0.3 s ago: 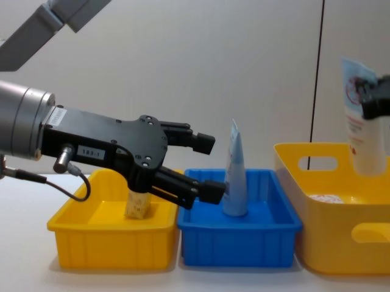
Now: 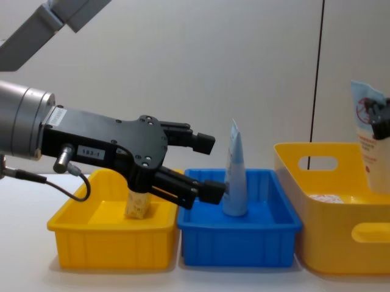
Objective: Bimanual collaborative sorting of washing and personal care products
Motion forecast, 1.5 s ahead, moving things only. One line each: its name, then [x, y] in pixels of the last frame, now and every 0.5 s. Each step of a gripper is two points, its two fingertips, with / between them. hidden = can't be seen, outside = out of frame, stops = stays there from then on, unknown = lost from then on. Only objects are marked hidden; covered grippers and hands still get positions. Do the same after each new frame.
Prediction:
white and light blue tube with red logo: [374, 138] [382, 193] [388, 235] [388, 235]
right gripper: [367, 104]/[374, 106] [366, 120]/[385, 110] [352, 117]/[389, 98] [344, 106]/[389, 83]

